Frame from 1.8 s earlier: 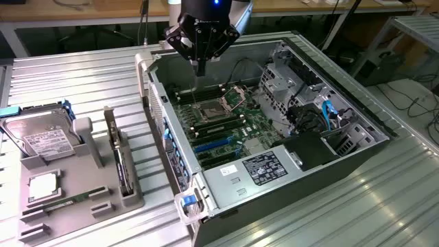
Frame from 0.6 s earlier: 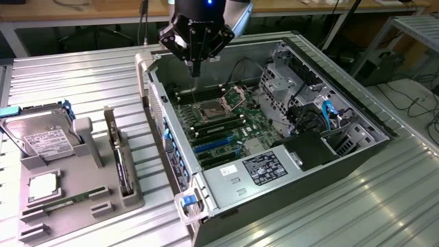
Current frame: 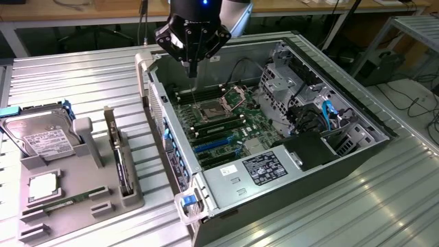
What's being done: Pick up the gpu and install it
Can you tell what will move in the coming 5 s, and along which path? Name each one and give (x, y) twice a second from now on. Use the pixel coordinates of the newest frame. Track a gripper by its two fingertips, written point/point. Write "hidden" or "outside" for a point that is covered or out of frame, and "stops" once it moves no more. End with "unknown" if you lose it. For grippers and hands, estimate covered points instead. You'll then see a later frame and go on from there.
gripper: (191, 75)/(191, 75) (186, 76)/(186, 76) (181, 77)/(181, 78) (178, 79)/(178, 79) (175, 80)/(174, 80) (170, 82)/(169, 82) (165, 83)/(165, 83) (161, 86)/(161, 86) (159, 90)/(159, 90) (156, 93)/(155, 93) (148, 95)/(147, 95)

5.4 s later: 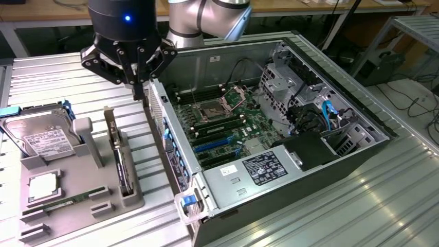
gripper: (141, 97)/(141, 97) (130, 100)/(130, 100) (122, 102)/(122, 102) (114, 105)/(113, 105) (106, 107)/(106, 107) (99, 109)/(99, 109) (98, 109)/(98, 109) (98, 109)/(98, 109) (98, 109)/(98, 109) (103, 108)/(93, 110) (108, 107)/(87, 111)

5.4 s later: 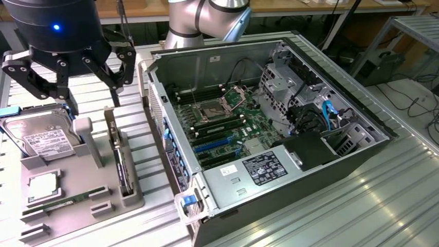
gripper: (115, 105)/(80, 112) (117, 105)/(78, 113) (118, 109)/(79, 117) (118, 110)/(80, 118) (119, 110)/(81, 118) (119, 113)/(83, 121) (121, 115)/(85, 123) (122, 117)/(86, 126) (123, 123)/(88, 132) (123, 125)/(89, 135) (124, 129)/(91, 139)

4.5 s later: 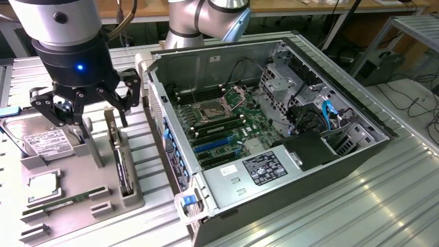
gripper: (123, 125)/(89, 135) (124, 129)/(91, 139) (125, 133)/(92, 143) (126, 136)/(94, 146) (127, 139)/(95, 149) (128, 142)/(97, 152) (129, 146)/(98, 155) (130, 149)/(100, 159) (131, 152)/(101, 162) (131, 155)/(102, 164) (132, 158)/(104, 168)

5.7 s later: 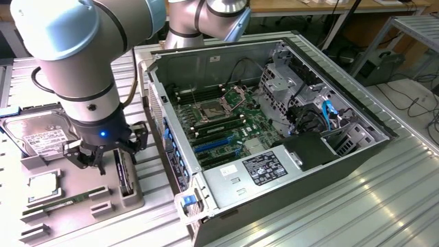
graphics card with metal bracket: (121, 158) (121, 158) (121, 158) (121, 158) (121, 158) (121, 158) (120, 157) (119, 156) (117, 153) (115, 150) (114, 149)
gripper: (133, 161)/(105, 171) (132, 163)/(108, 171) (130, 164)/(110, 171) (131, 165)/(111, 171) (127, 166)/(116, 170) (126, 167)/(117, 170) (126, 167)/(117, 170) (125, 164)/(116, 167) (124, 159)/(114, 162) (122, 155)/(112, 158) (122, 154)/(112, 157)

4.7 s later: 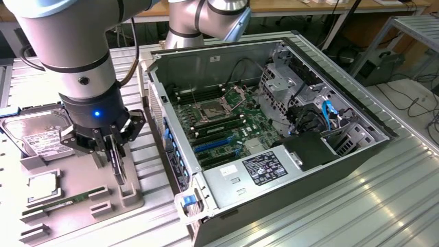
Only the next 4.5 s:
graphics card with metal bracket: (114, 149) (114, 149) (113, 147) (112, 145) (112, 144) (111, 142) (110, 141) (110, 139) stops
gripper: (122, 154)/(112, 157) (122, 154)/(112, 157) (122, 153)/(112, 156) (121, 150)/(111, 154) (120, 149)/(110, 152) (120, 148)/(110, 151) (119, 146)/(109, 149) (119, 144)/(108, 147) (118, 143)/(108, 146) (118, 141)/(107, 144)

